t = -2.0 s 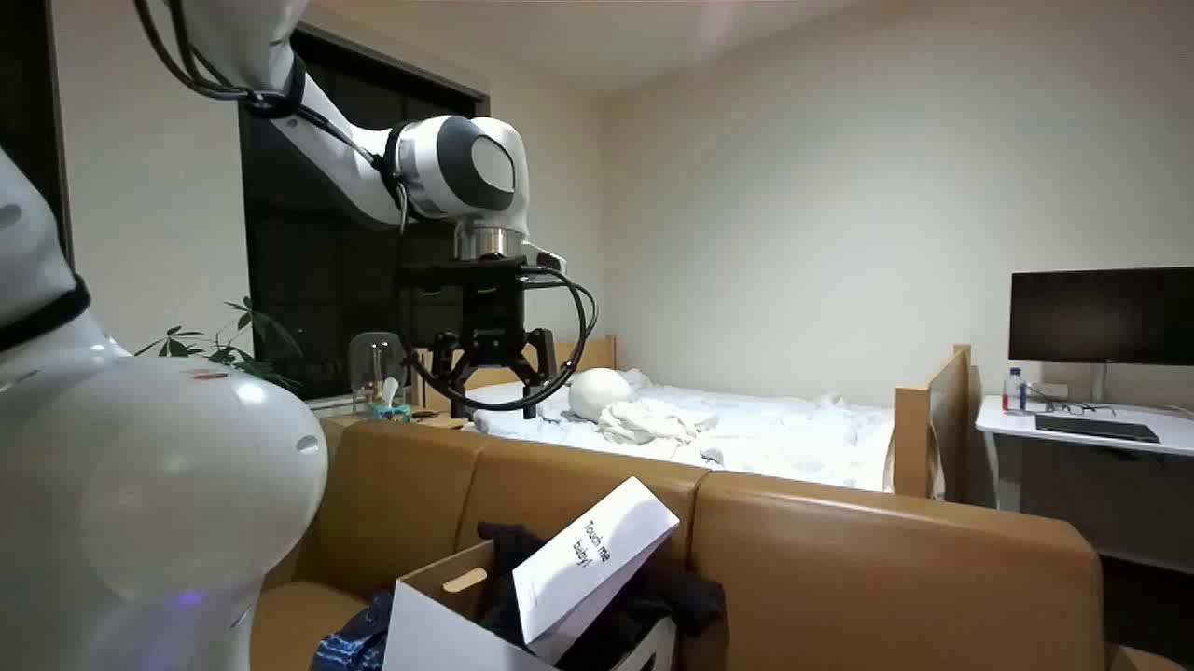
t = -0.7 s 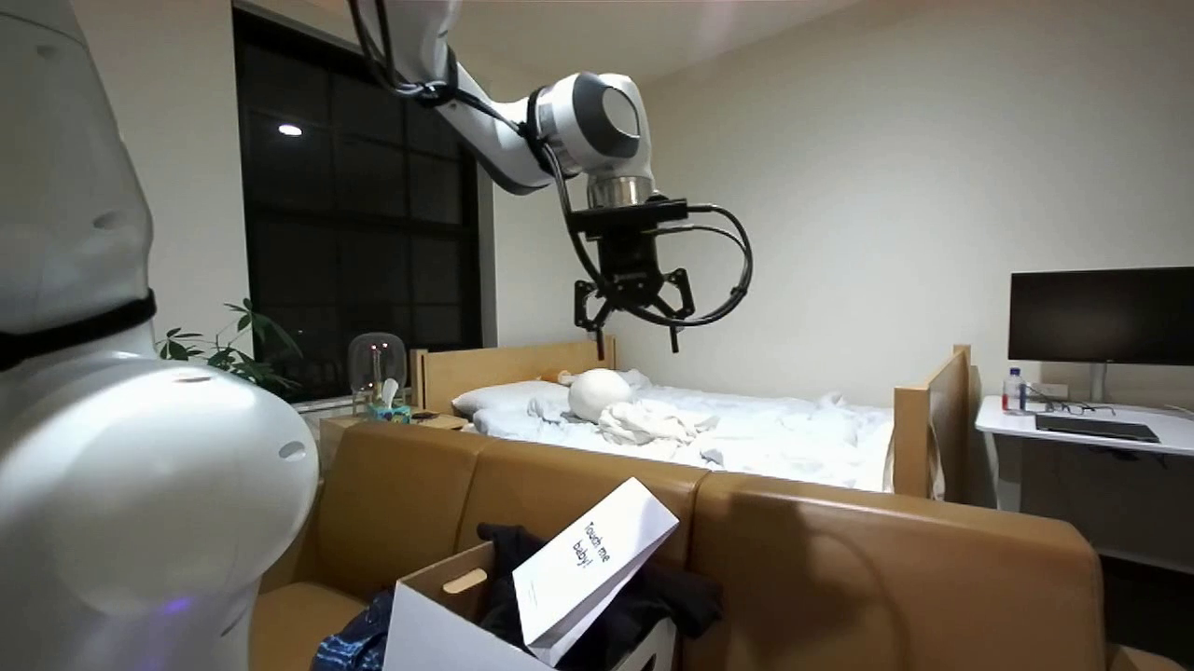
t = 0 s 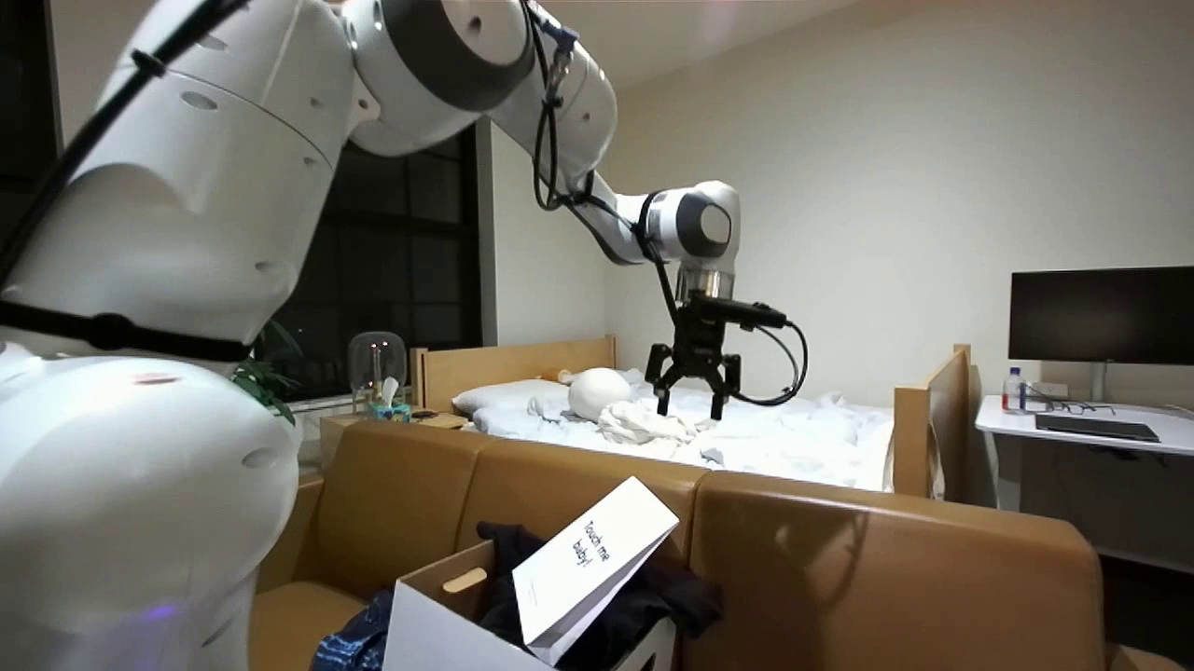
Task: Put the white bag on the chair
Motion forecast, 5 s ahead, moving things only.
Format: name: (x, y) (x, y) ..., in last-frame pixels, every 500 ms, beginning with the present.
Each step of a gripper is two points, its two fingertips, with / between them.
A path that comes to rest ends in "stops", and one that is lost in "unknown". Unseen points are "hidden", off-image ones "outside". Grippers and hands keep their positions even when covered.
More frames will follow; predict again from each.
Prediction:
white paper bag: (588, 567) (588, 567) (588, 567) (588, 567) (587, 567) (582, 567) (573, 559) (563, 551) (611, 519) (673, 481) (765, 474)
gripper: (714, 419)/(664, 415) (682, 444)/(638, 439) (697, 453)/(655, 442) (698, 494)/(660, 477) (668, 510)/(631, 493) (635, 532)/(609, 514) (614, 521)/(605, 514) (598, 521)/(598, 521) (633, 452)/(633, 451) (700, 396)/(700, 395) (802, 416)/(802, 415)

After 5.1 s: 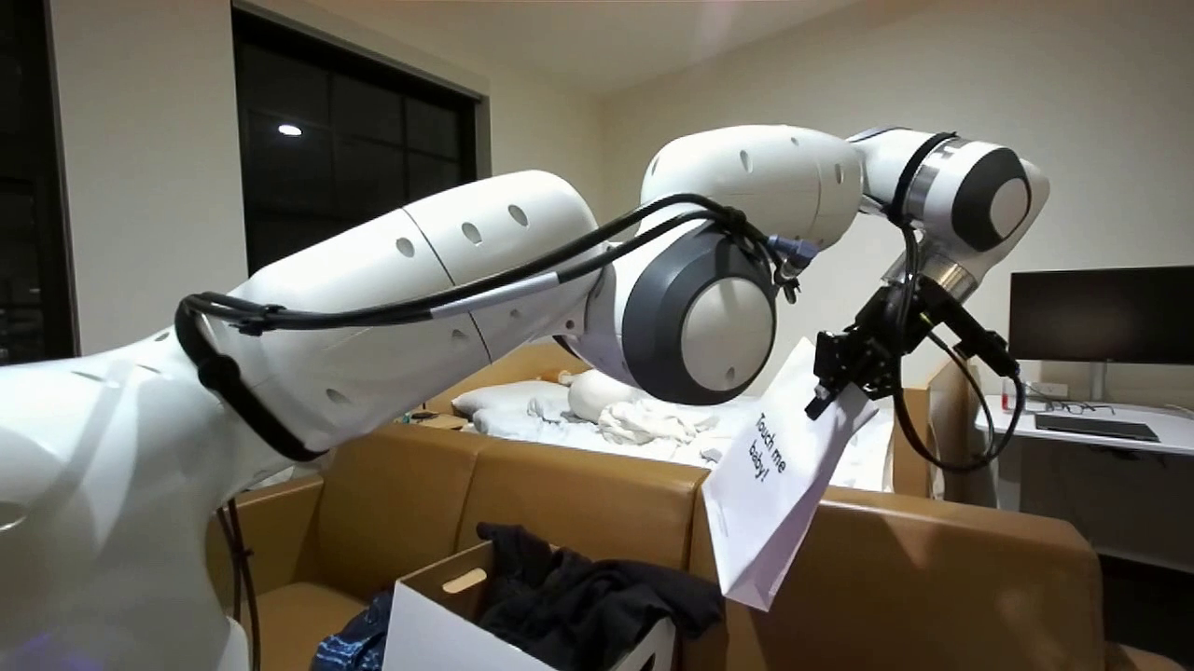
white paper bag: (780, 475) (811, 519) (856, 609) (880, 624) (918, 641) (962, 658) (988, 665) (998, 667) hidden hidden hidden
gripper: (812, 418)/(811, 418) (836, 464)/(835, 463) (872, 541)/(870, 541) (881, 545)/(880, 544) (910, 585)/(908, 585) (966, 621)/(964, 620) (974, 656)/(972, 655) outside/(952, 658) (1007, 664)/(931, 620) (943, 533)/(866, 500) (874, 447)/(807, 432)

